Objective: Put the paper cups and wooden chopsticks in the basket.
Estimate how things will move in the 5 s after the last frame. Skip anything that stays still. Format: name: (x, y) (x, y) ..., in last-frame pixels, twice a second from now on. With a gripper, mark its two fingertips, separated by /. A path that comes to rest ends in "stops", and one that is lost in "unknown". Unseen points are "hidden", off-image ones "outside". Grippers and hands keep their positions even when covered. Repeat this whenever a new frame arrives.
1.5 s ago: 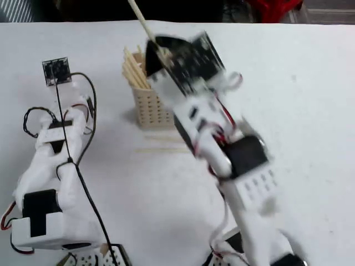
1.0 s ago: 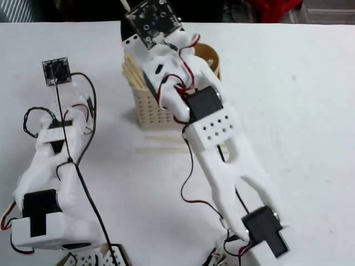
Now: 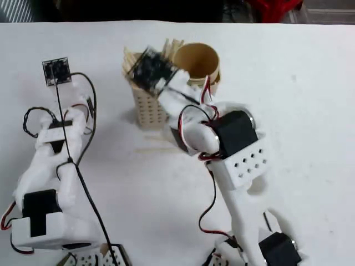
wooden chopstick: (184, 141) (185, 142) (187, 142) (177, 140) (160, 136) (142, 133) (154, 146) stops
wooden chopstick: (181, 150) (184, 150) (186, 150) (181, 146) (170, 141) (159, 135) (137, 62) (138, 68) (155, 129) (166, 164) (164, 163)
right gripper: (160, 112)/(176, 100) (178, 129)/(188, 117) (196, 147)/(200, 133) (198, 152)/(201, 140) (190, 148)/(194, 139) (182, 145)/(187, 139) (165, 95)/(172, 90) (163, 101)/(169, 96) (173, 147)/(182, 136) (174, 174)/(186, 157) (159, 173)/(172, 151)

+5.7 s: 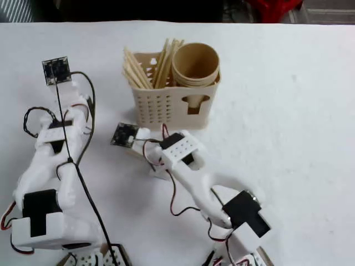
wooden chopstick: hidden (150, 155) (135, 108) (137, 51) (138, 11) (139, 36) (141, 60) (141, 79) stops
wooden chopstick: (162, 165) (149, 166) (140, 115) (140, 57) (141, 16) (142, 39) (143, 61) (144, 80) stops
left gripper: (81, 99)/(90, 98) (81, 99)/(90, 98) (81, 99)/(90, 98) (81, 99)/(90, 98) (80, 99)/(89, 97) (77, 95)/(86, 94) (74, 92)/(83, 91) (73, 93)/(82, 92) (75, 111)/(85, 110) (78, 128)/(88, 127) (82, 143)/(92, 141)
right gripper: (150, 168)/(156, 156) (155, 170)/(160, 162) (163, 131)/(169, 126) (149, 68)/(156, 64) (143, 23)/(151, 21) (168, 55)/(176, 53) (193, 87)/(201, 85) (214, 118)/(222, 115) (221, 144)/(229, 141) (227, 167)/(234, 163) (226, 175)/(234, 172)

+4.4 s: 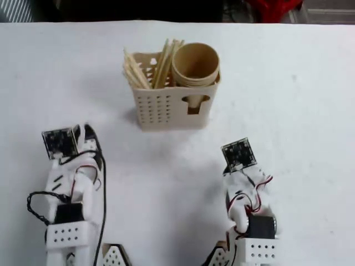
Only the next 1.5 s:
left gripper: (78, 125)/(87, 124) (81, 140)/(91, 139) (85, 154)/(94, 153) (89, 168)/(98, 167)
right gripper: (227, 165)/(235, 162) (226, 173)/(234, 170) (225, 182)/(233, 178) (225, 190)/(232, 186)

